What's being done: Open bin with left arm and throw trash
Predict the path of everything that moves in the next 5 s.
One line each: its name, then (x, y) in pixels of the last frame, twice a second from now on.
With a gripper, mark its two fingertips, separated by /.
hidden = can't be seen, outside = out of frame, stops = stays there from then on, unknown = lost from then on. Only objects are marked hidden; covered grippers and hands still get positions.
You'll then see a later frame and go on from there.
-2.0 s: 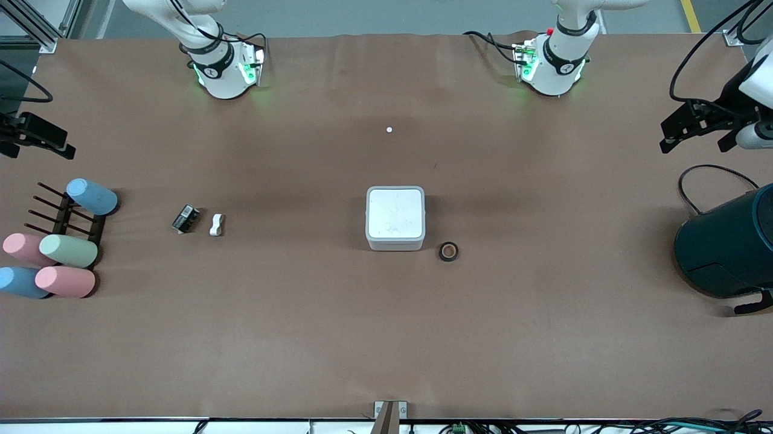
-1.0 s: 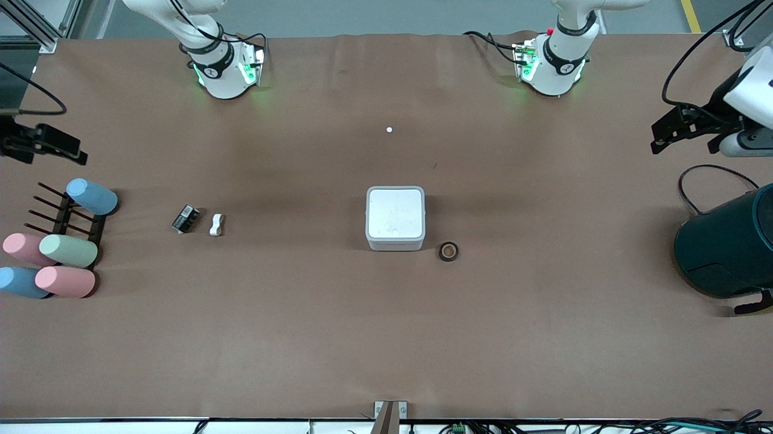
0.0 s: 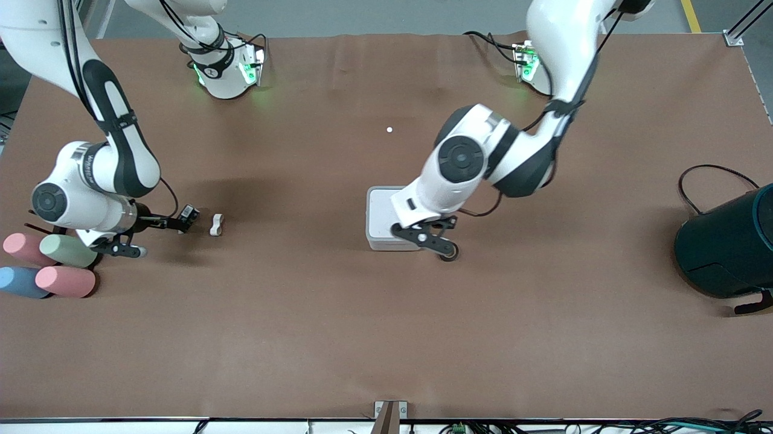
small black box: (186, 218) (186, 218) (186, 218) (186, 218) (203, 221) (296, 229) (367, 234) (398, 218) stops
robot's left gripper: (420, 224)/(420, 224) (394, 223)/(394, 223) (397, 226)/(397, 226) (467, 241)/(470, 241) (454, 250)/(478, 258) (447, 247)/(474, 257) (451, 250)/(466, 255) (455, 253)/(470, 259) (457, 258)/(473, 263) (454, 258)/(470, 262) (449, 257)/(464, 261)
robot's right gripper: (149, 221)/(179, 225) (164, 222)/(190, 228) (183, 220)/(206, 224) (198, 220)/(208, 223) (191, 214)/(202, 219) (308, 222)/(315, 232) (381, 224)/(385, 235) (394, 205)/(402, 225) (346, 209)/(354, 243) (228, 229)/(246, 260) (203, 232)/(226, 251)

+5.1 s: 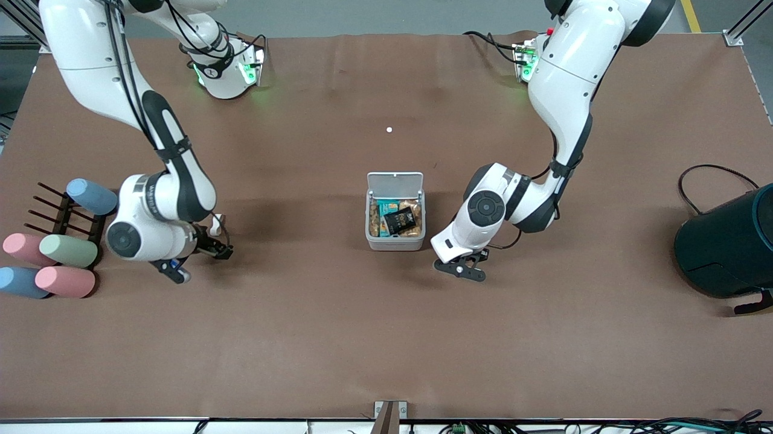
small white piece of trash: (216, 224) (216, 224) (223, 226) (252, 227) (289, 228) (351, 216) (379, 211) stops
robot's left gripper: (448, 257)/(462, 261) (456, 259)/(461, 260) (452, 239)/(458, 240) (426, 222)/(431, 223) (416, 220)/(426, 221) (415, 225)/(449, 228) (498, 234)/(540, 230) (586, 225)/(632, 217) (665, 165)/(719, 161) (672, 157)/(723, 152) (670, 151)/(722, 147)
robot's right gripper: (205, 230)/(229, 248) (207, 223)/(233, 234) (219, 225)/(236, 232) (225, 229)/(231, 231) (270, 232)/(275, 237) (355, 212)/(359, 217) (378, 210)/(382, 215) (384, 203)/(390, 209) (377, 198)/(390, 211) (341, 215)/(353, 231) (201, 217)/(217, 231)

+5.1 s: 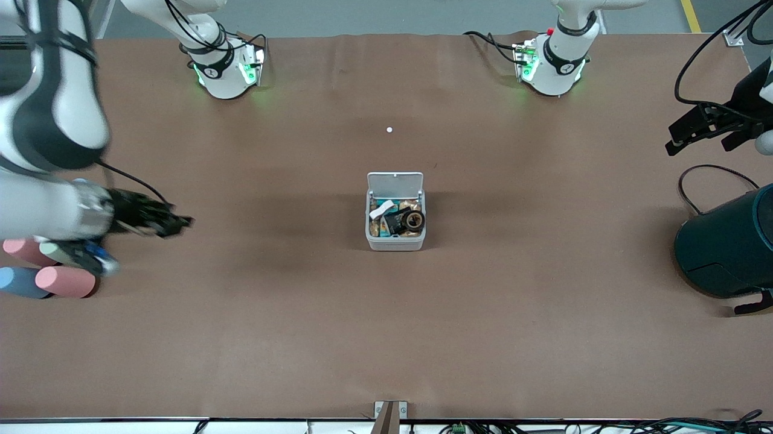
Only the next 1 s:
robot's right gripper: (175, 209)/(193, 221) (65, 155)/(109, 163) (46, 152)/(93, 159)

